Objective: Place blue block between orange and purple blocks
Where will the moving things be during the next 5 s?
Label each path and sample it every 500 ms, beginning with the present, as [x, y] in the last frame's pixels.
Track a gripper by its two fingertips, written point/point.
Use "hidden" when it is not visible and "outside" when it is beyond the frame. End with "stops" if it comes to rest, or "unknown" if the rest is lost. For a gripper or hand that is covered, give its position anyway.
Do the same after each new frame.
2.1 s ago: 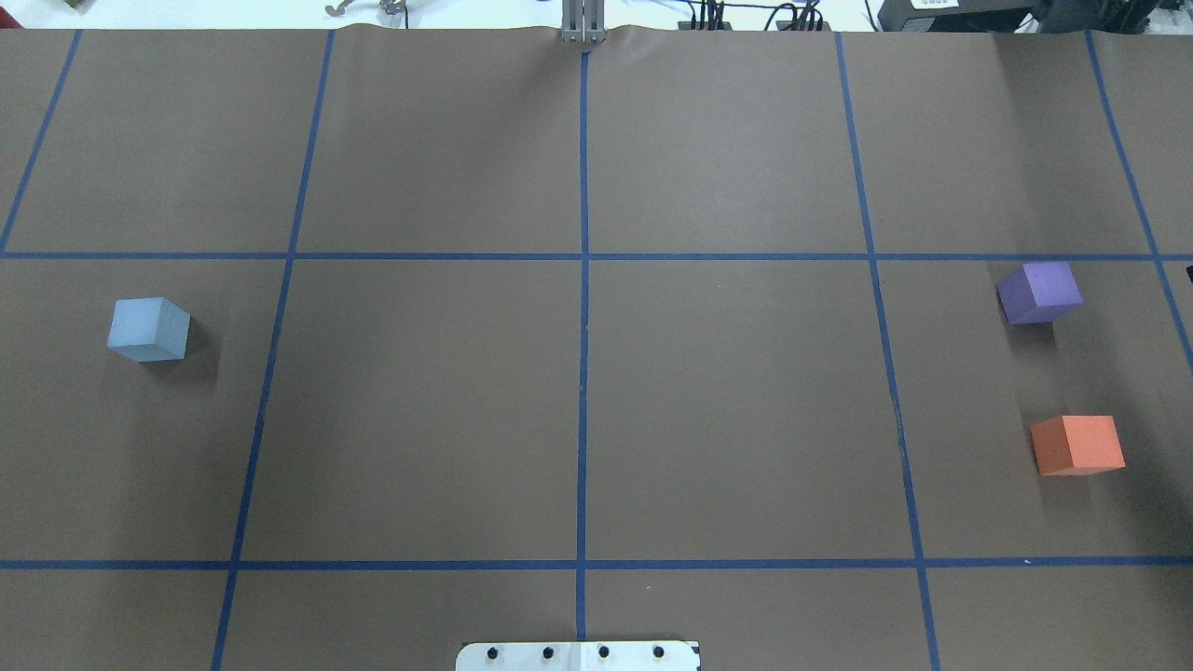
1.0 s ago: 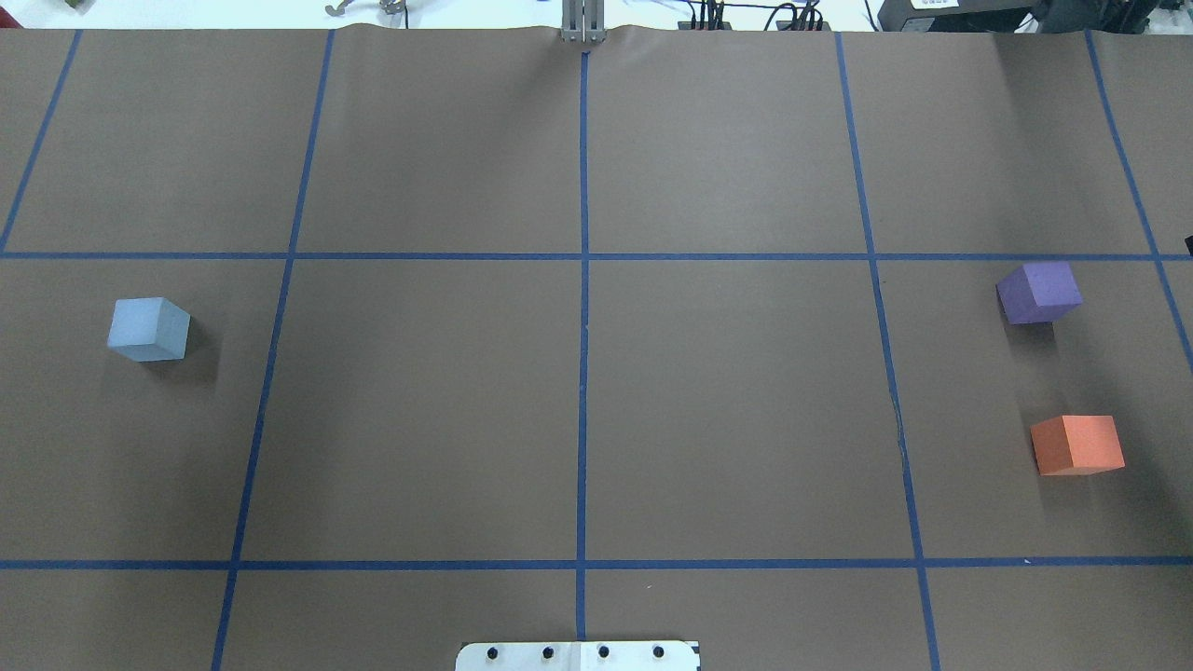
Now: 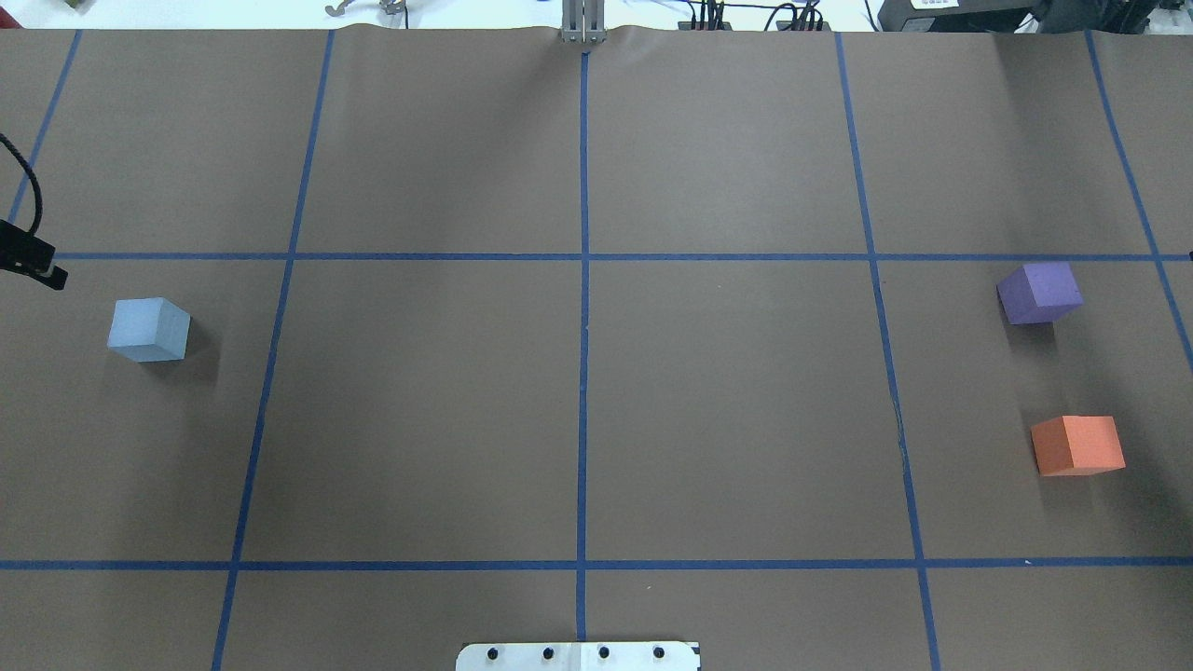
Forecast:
light blue block: [149, 330] [149, 330] [149, 330] [161, 323] [229, 298] [411, 311] [570, 347] [615, 359] [647, 367] stops
robot's left gripper: outside/[58, 282] [58, 283]/[132, 284] [107, 323]/[178, 325] [114, 332]/[177, 334] [197, 294]/[237, 293] [396, 318]/[436, 316] [571, 351]/[610, 352] [623, 375]/[661, 377] [618, 349]/[669, 352] [552, 308]/[624, 310] [378, 299]/[450, 298]
robot's right gripper: [1191, 265]/outside [1190, 265]/outside [1189, 264]/outside [1187, 264]/outside [1180, 268]/outside [1175, 267]/outside [1172, 266]/outside [1164, 267]/outside [1148, 266]/outside [1026, 266]/[1087, 267] [801, 287]/[865, 296]

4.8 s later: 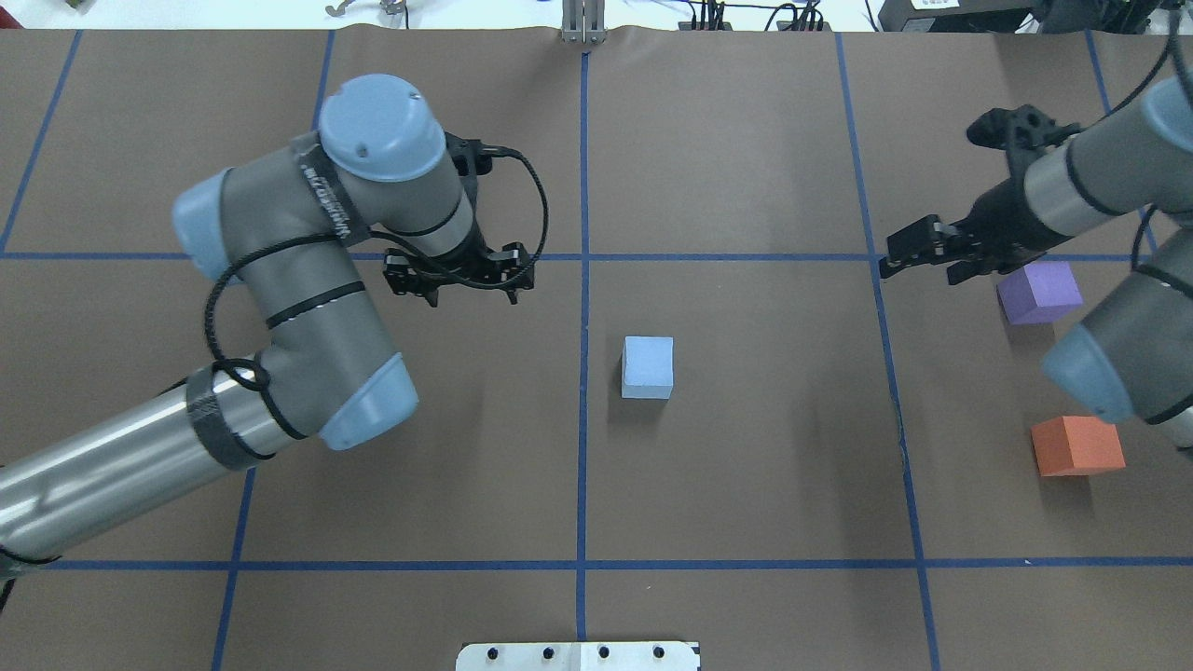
light blue block: [647, 367] [647, 367] [647, 367] [647, 367] [647, 366] [726, 330] [891, 314] [1037, 334] [1065, 349] stops
robot's left gripper: [442, 299]/[515, 298] [317, 304]/[390, 305] [302, 309]/[375, 310] [302, 308]/[376, 309] [304, 308]/[378, 308] [303, 309]/[377, 308] [301, 311]/[375, 310] [304, 315]/[378, 313] [308, 315]/[382, 312] stops
robot's right gripper: [889, 273]/[951, 279] [676, 311]/[742, 329] [616, 334]/[684, 352] [615, 351]/[682, 361] [617, 365]/[673, 372] [682, 319]/[723, 326] [855, 303]/[896, 312] [1017, 327]/[1058, 332] [1046, 347]/[1086, 352] [1043, 349]/[1080, 353] [1038, 351]/[1074, 355]

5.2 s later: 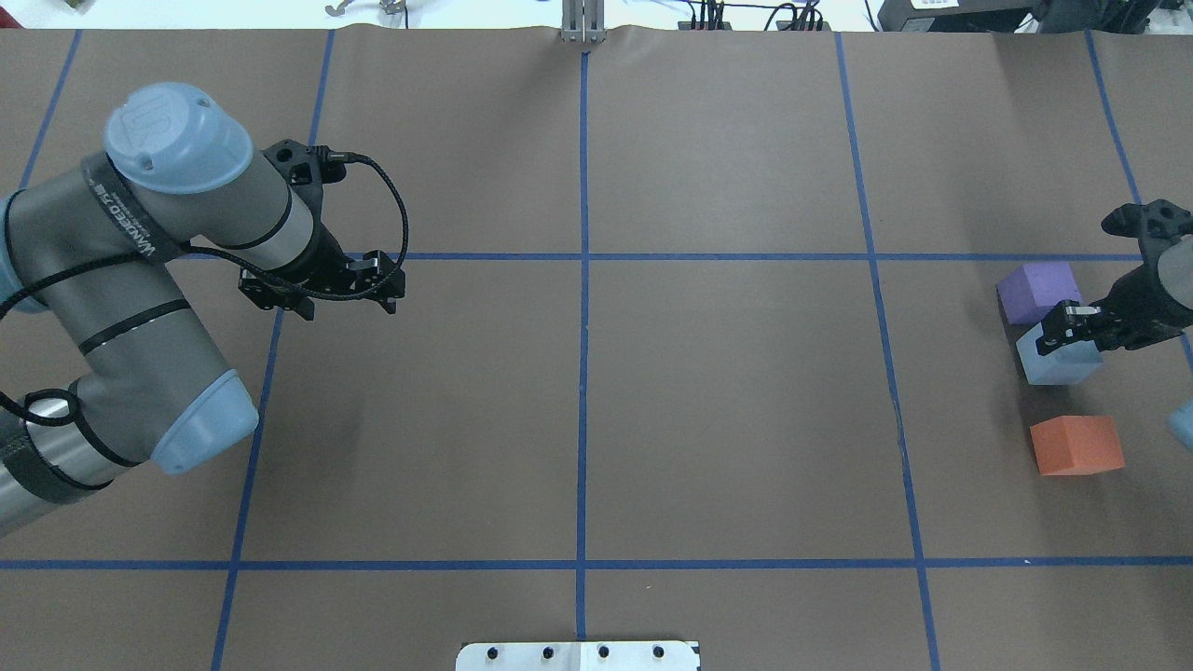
robot's left gripper: [315, 313]/[390, 307] [314, 312]/[389, 307] [315, 313]/[390, 307] [314, 311]/[389, 306] [243, 275]/[320, 280] [5, 236]/[82, 253] outside outside outside outside outside
robot's right gripper: [1038, 352]/[1073, 355] [1032, 350]/[1077, 354] [1026, 344]/[1090, 349] [1078, 318]/[1145, 325] [1152, 269]/outside outside outside outside stops

